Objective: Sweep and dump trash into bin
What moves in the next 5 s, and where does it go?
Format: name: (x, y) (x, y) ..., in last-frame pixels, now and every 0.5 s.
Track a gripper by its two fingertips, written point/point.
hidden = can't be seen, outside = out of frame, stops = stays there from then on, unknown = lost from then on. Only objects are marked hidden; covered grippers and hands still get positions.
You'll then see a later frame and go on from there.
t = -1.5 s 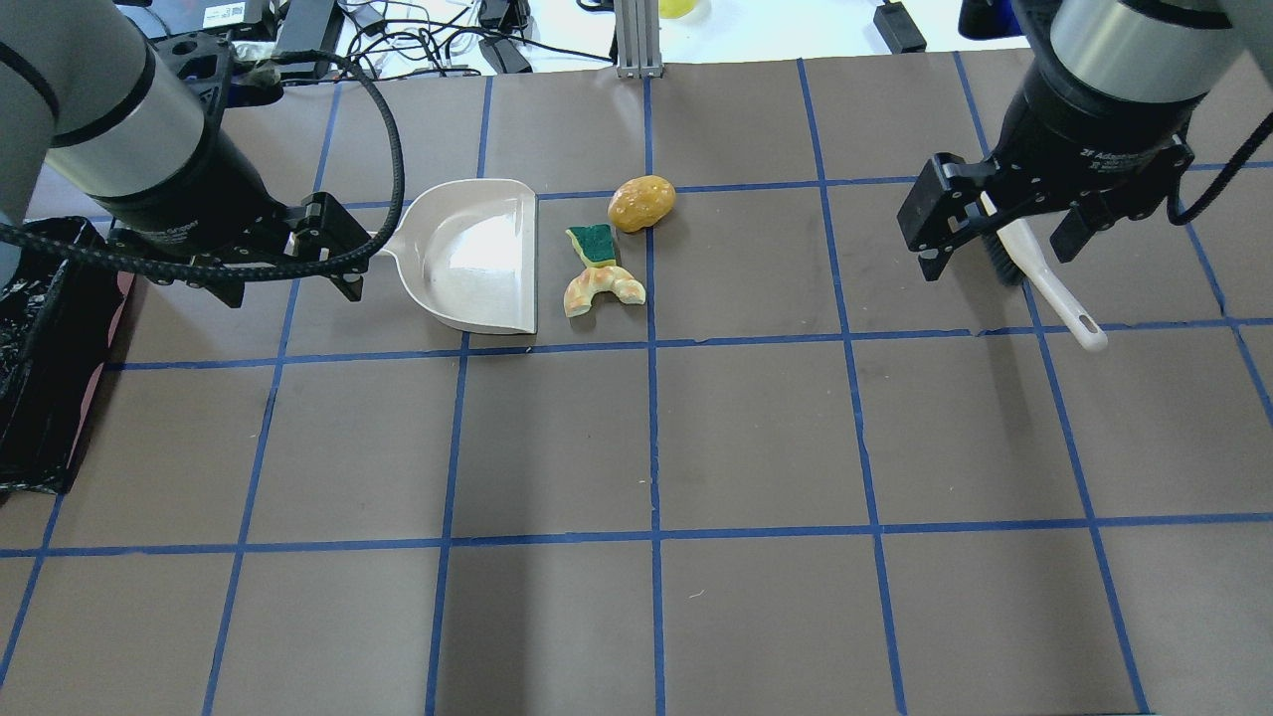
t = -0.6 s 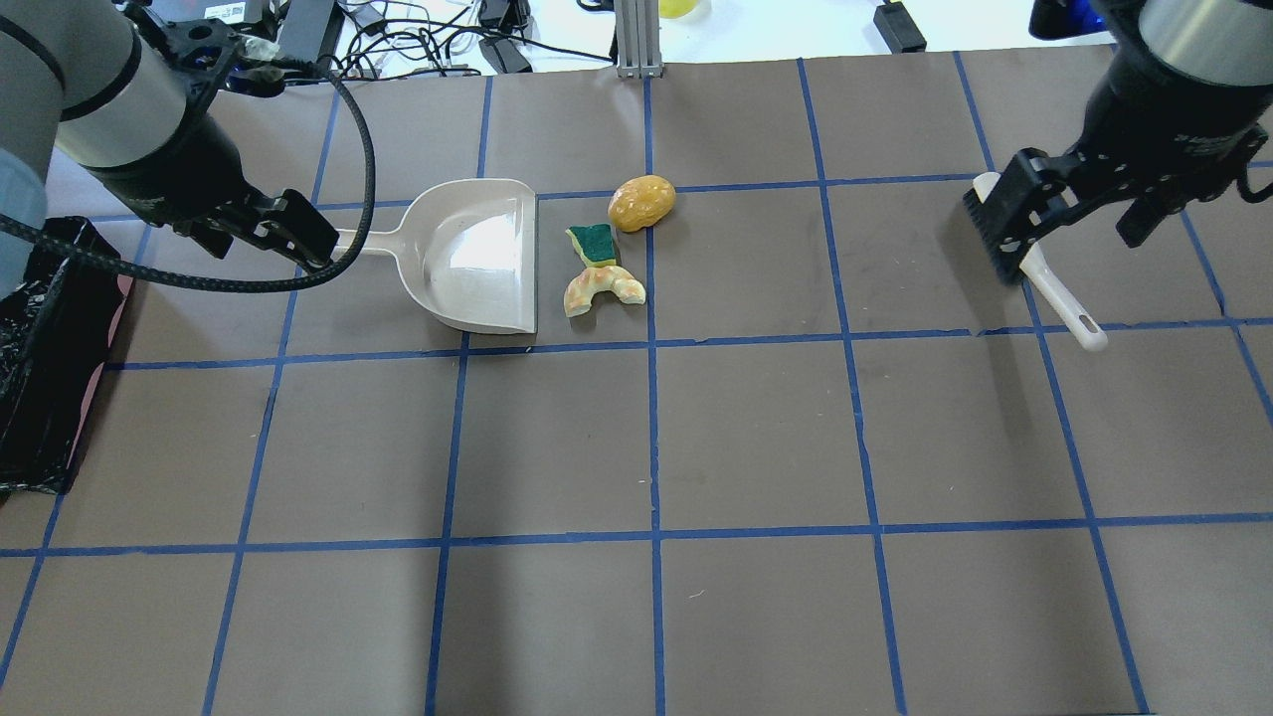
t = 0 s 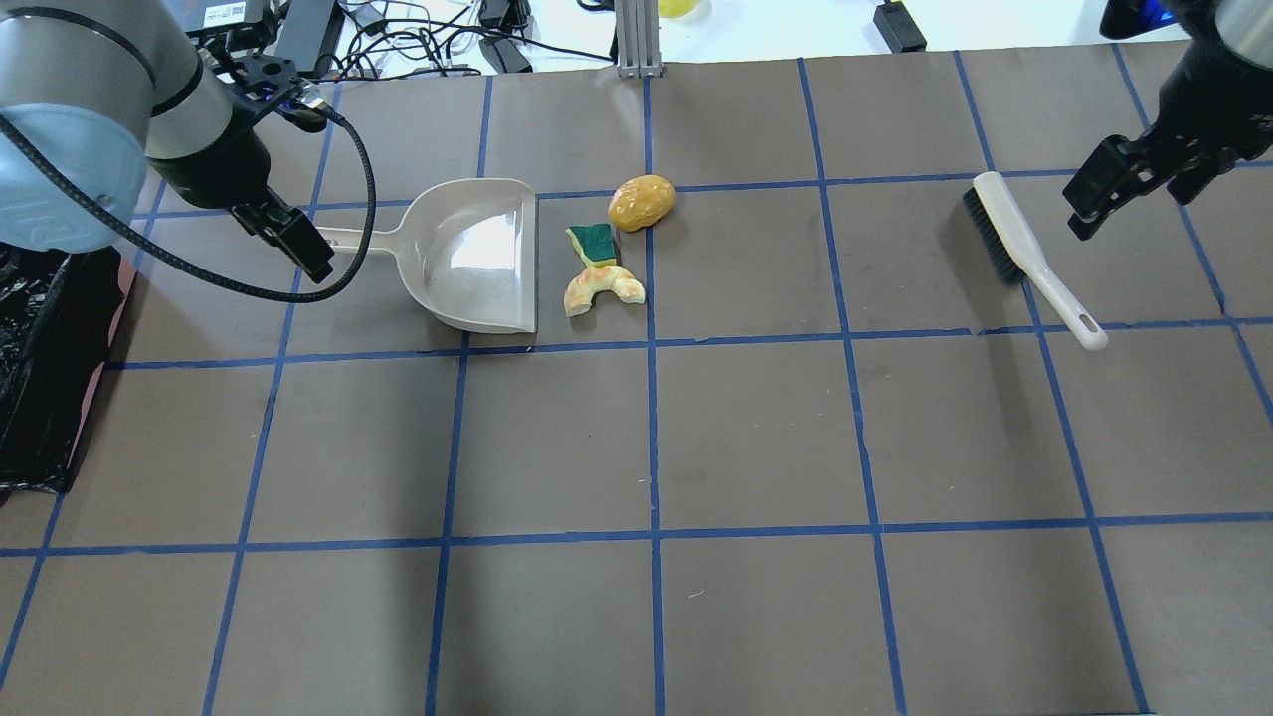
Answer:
white hand brush with black bristles: (1024, 251) (1024, 251) (1024, 251) (1024, 251) (1024, 251) (1024, 251) (1022, 251) (1014, 247) (984, 233) (894, 229) (803, 224)
robot's left gripper: (265, 234)/(324, 278) (314, 201)/(332, 259) (347, 184)/(342, 239) (345, 196)/(338, 248) (342, 220)/(336, 271) (350, 228)/(346, 278) (354, 243)/(351, 274) (352, 249)/(350, 268) (358, 249)/(356, 267) stops
robot's right gripper: (1078, 233)/(1171, 201) (1067, 268)/(1147, 237) (1058, 290)/(1129, 263) (1041, 309)/(1106, 285) (1033, 322)/(1094, 299) (1038, 329)/(1089, 311) (1048, 330)/(1082, 317) (1056, 325)/(1074, 318) (1028, 304)/(1048, 299) (923, 286)/(944, 282) (806, 292)/(828, 290)

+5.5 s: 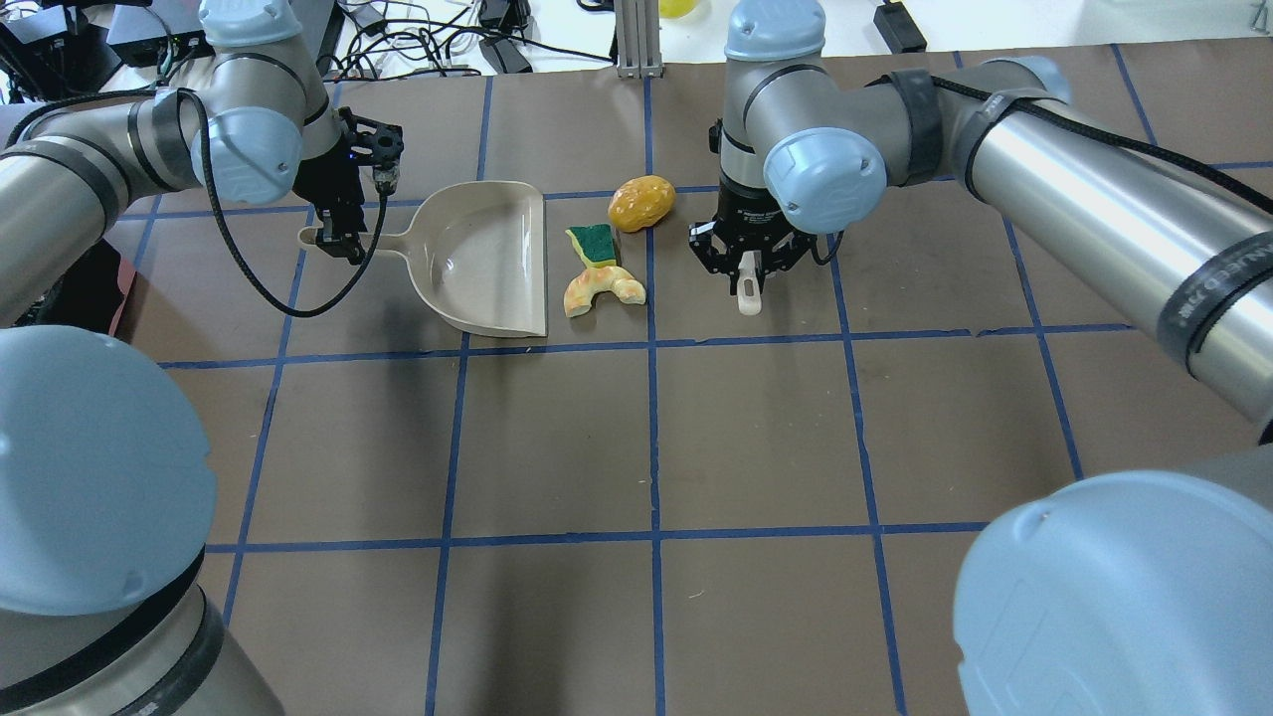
white hand brush with black bristles: (738, 223) (687, 226) (634, 238) (562, 258) (505, 275) (467, 275) (479, 263) (528, 282) (575, 346) (570, 376) (558, 368)
yellow-brown potato: (642, 203) (641, 203) (605, 206) (544, 209) hidden hidden hidden (471, 225) stops
green and yellow sponge: (593, 245) (593, 245) (575, 246) hidden hidden hidden hidden (455, 276) stops
curved croissant: (603, 290) (603, 290) (601, 290) (580, 306) (571, 322) (571, 322) (571, 322) (571, 322) hidden hidden hidden
robot's right gripper: (736, 290)/(757, 290) (689, 295)/(710, 295) (638, 308)/(658, 309) (567, 328)/(587, 330) (502, 344)/(523, 348) (455, 348)/(477, 351) (470, 330)/(494, 334) (507, 357)/(530, 365) (538, 418)/(559, 428) (530, 438)/(550, 449) (522, 432)/(541, 442)

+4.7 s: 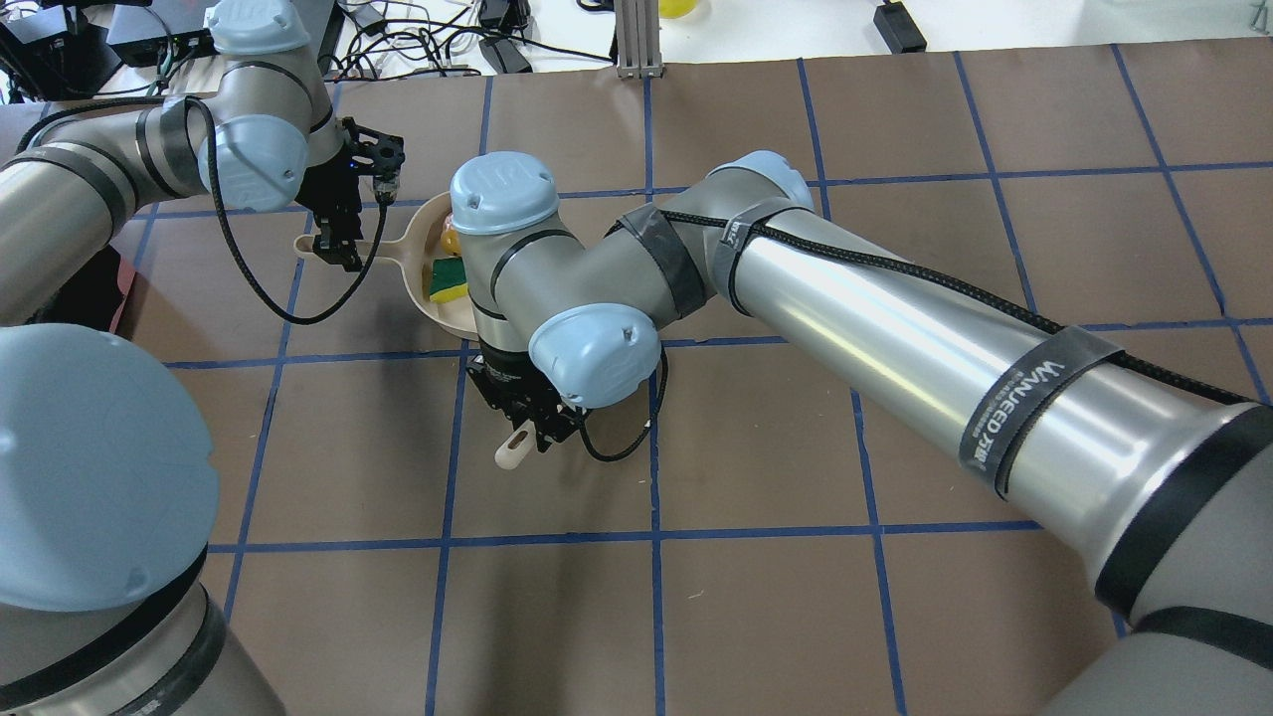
beige dustpan: (463, 261) (463, 261) (463, 261) (463, 261) (463, 260) (455, 256) (414, 241) (332, 226) (173, 233) (24, 266) hidden
white hand brush with black bristles: (567, 378) (552, 362) (522, 341) (497, 323) (500, 317) (540, 306) (659, 248) (810, 217) (925, 217) (1001, 225) (1008, 229)
yellow-brown potato: (469, 231) (469, 231) hidden hidden hidden (461, 222) (420, 205) (338, 188) (177, 193) (12, 217) hidden
green and yellow sponge: (454, 280) (454, 280) hidden hidden hidden (441, 274) (400, 261) (317, 246) (201, 245) hidden hidden
curved croissant: hidden hidden hidden hidden hidden hidden (453, 259) (369, 245) (202, 255) (24, 286) hidden
robot's left gripper: (358, 255)/(355, 274) (358, 255)/(355, 273) (359, 253)/(356, 272) (359, 253)/(356, 271) (358, 252)/(355, 270) (351, 249)/(349, 267) (323, 238)/(321, 256) (222, 222)/(217, 242) (35, 217)/(25, 239) outside outside
robot's right gripper: (526, 437)/(545, 447) (516, 426)/(536, 434) (484, 398)/(504, 406) (457, 384)/(477, 391) (459, 386)/(480, 393) (516, 382)/(539, 389) (648, 318)/(673, 321) (801, 297)/(827, 297) (939, 295)/(963, 295) (1020, 304)/(1043, 303) (1039, 306)/(1061, 304)

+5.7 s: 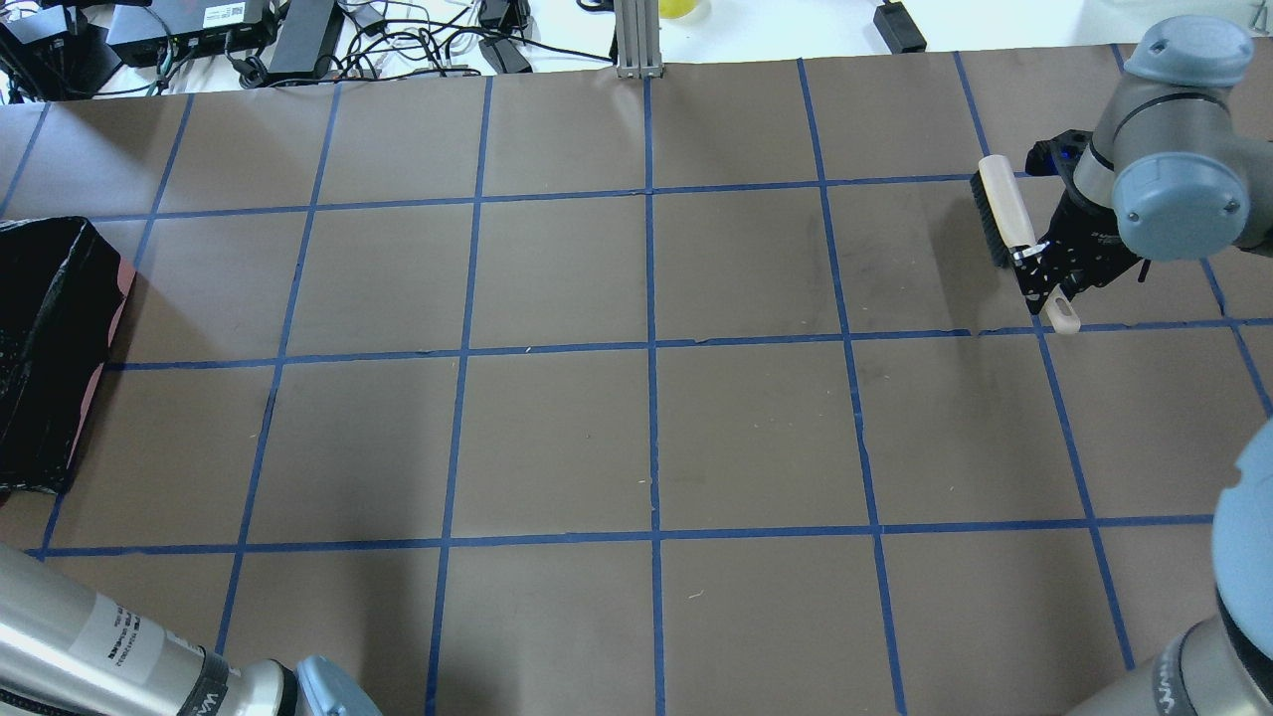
robot's right gripper: (1033, 309)/(1055, 307) (1032, 310)/(1054, 308) (1031, 311)/(1053, 309) (1031, 312)/(1053, 310) (1029, 314)/(1051, 312) (1027, 314)/(1055, 311) (1014, 297)/(1090, 291) (1045, 232)/(1135, 228) (1003, 202)/(1105, 190) (997, 212)/(1107, 200) (962, 227)/(1074, 218)

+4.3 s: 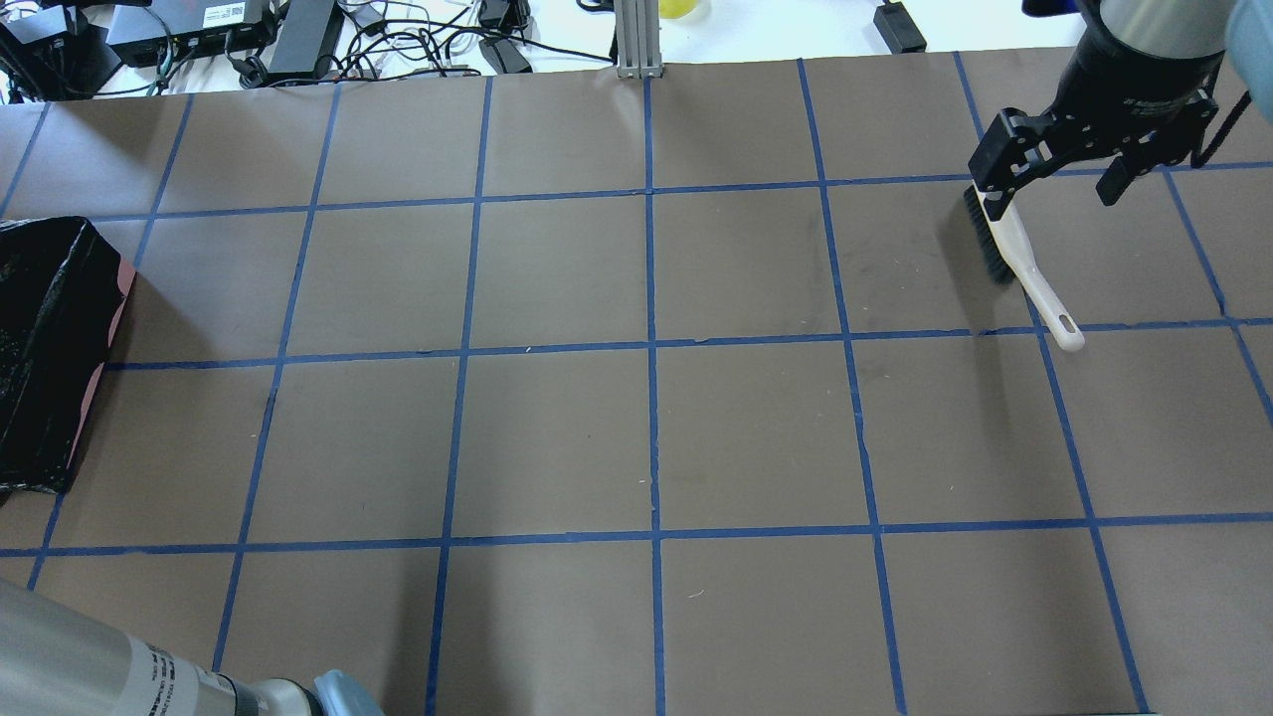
beige dustpan: hidden hidden (32, 316) (65, 305) (60, 292) (36, 280) hidden hidden hidden hidden hidden
green and yellow sponge: hidden hidden (66, 306) (114, 293) (103, 282) (60, 273) hidden hidden hidden hidden hidden
robot's right gripper: (993, 212)/(1098, 198) (984, 218)/(1097, 210) (927, 225)/(1034, 216) (900, 238)/(1004, 224) (921, 254)/(1026, 235) (943, 253)/(1052, 230) (952, 255)/(1062, 231) (943, 260)/(1053, 234) stops

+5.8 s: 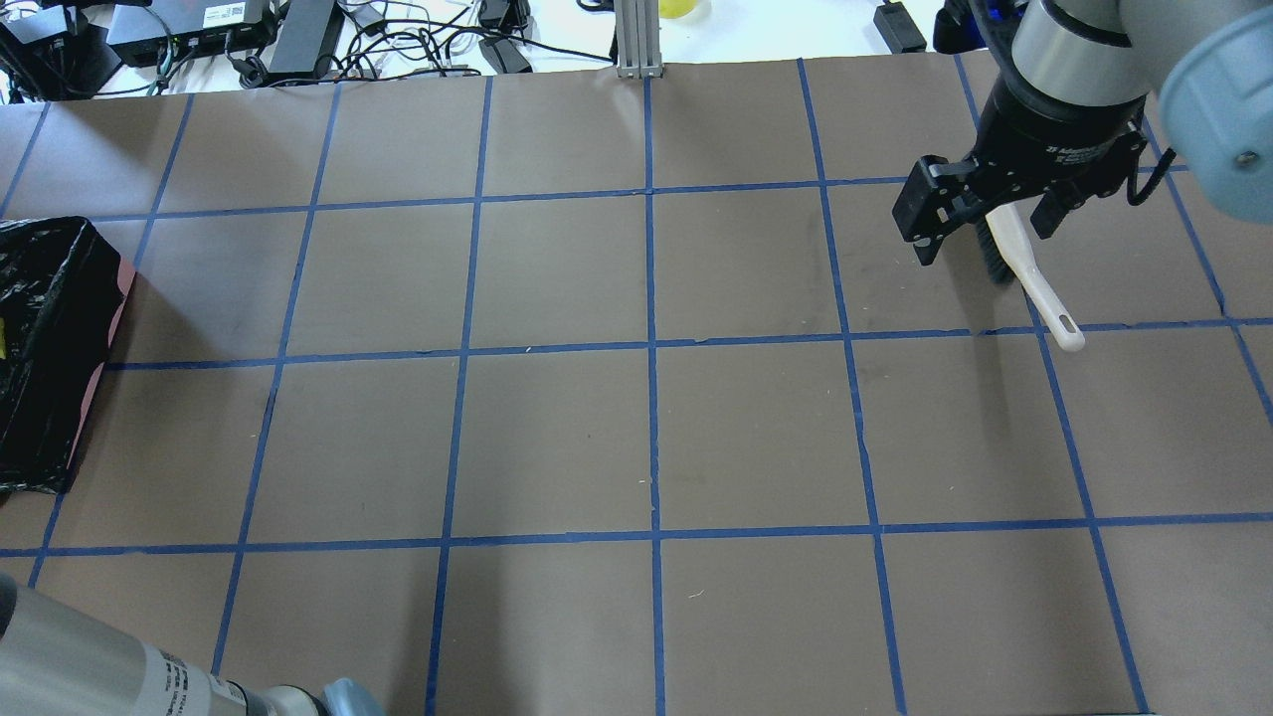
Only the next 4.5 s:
beige dustpan: hidden hidden (10, 243) (70, 238) (207, 222) (352, 229) (422, 236) (444, 239) stops
robot's left gripper: outside outside outside outside (79, 197)/(68, 219) (234, 204)/(225, 224) (319, 211)/(312, 230) (341, 219)/(336, 237) (344, 220)/(341, 241) (343, 207)/(343, 239)
robot's right gripper: (927, 256)/(1035, 232) (899, 255)/(1005, 237) (900, 253)/(1006, 236) (904, 253)/(1010, 237) (905, 262)/(1011, 244) stops

